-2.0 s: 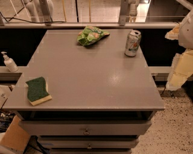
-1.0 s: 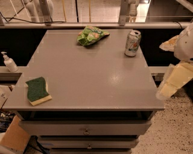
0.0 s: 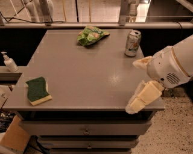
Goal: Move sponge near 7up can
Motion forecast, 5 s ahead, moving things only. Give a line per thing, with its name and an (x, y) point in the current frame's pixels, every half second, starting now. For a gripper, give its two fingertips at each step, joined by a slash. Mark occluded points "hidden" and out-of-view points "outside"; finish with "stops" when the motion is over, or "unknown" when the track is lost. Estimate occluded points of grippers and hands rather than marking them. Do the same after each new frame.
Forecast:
robot gripper: (129, 111)/(133, 63) (123, 109)/(129, 62) (105, 105)/(116, 60) (79, 103)/(97, 60) (57, 103)/(80, 63) (45, 104)/(72, 67) (40, 103)/(69, 69) (32, 104)/(62, 72) (27, 105)/(53, 76) (33, 101)/(48, 84) (37, 101)/(50, 86)

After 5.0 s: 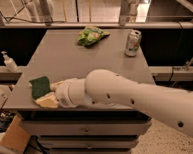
green and yellow sponge: (41, 90) (63, 83) (88, 71) (103, 69) (118, 68) (131, 66) (137, 65) (136, 61) (136, 57) (135, 61) (135, 61)
robot gripper: (37, 101)/(50, 86) (59, 93)/(72, 79) (84, 80)/(96, 69) (100, 78)/(112, 68) (115, 76)/(127, 67) (128, 74)/(139, 66) (134, 72)/(145, 65) (133, 68)/(144, 61) (132, 65)/(144, 57) (125, 69)/(149, 55) (123, 72)/(151, 54)

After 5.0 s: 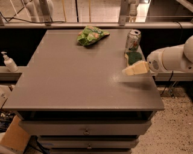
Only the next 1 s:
robot gripper: (123, 72)/(151, 54) (128, 77)/(155, 55) (134, 83)/(159, 57)

